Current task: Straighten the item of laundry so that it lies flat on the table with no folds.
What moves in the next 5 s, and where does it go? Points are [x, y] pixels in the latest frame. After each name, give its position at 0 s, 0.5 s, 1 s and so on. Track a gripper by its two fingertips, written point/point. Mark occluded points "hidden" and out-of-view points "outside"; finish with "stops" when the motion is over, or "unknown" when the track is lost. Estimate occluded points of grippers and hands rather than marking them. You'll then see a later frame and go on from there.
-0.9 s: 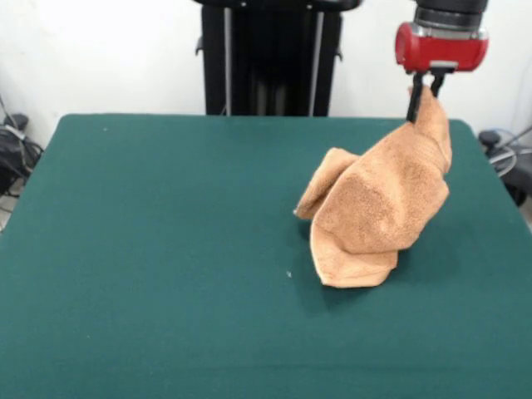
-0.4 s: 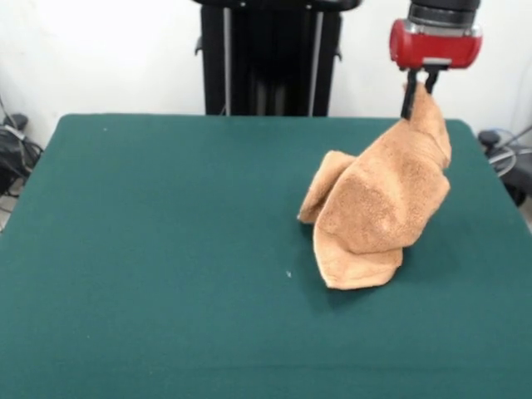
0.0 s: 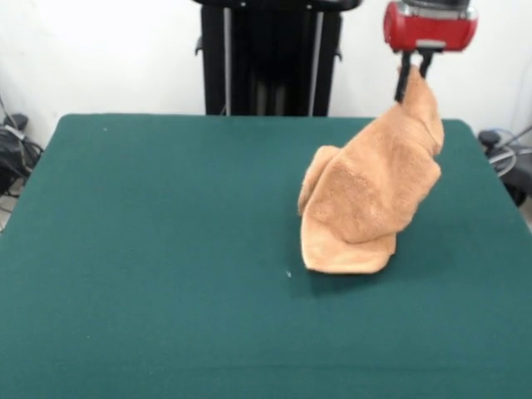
orange towel: [372, 185] [321, 154] [257, 135] [219, 126] [215, 113] [184, 120] [146, 161] [169, 214] [276, 277] [317, 313] [315, 320]
gripper: [408, 99]/[408, 99] [337, 46]/[337, 46] [230, 18]/[230, 18] outside outside outside outside [201, 21]/[201, 21] [337, 128]/[337, 128] [350, 176]/[350, 176] [348, 186]/[348, 186]

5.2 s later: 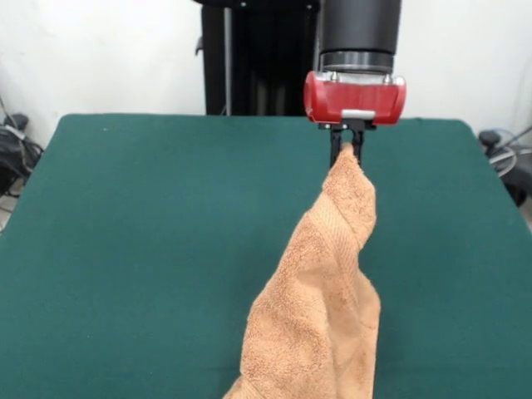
orange towel: [315, 320] [313, 298] [336, 239] [338, 211] [322, 208] [320, 207] [318, 204] [307, 213] [301, 214] [273, 212] [265, 219]
gripper: [348, 183]/[348, 183] [332, 152]/[332, 152] [379, 73]/[379, 73] [351, 48]/[334, 45] [324, 53]/[286, 44] [335, 54]/[298, 47] [321, 40]/[283, 33] [336, 65]/[301, 61] [351, 80]/[320, 77] [358, 67]/[330, 65] [364, 62]/[337, 60]

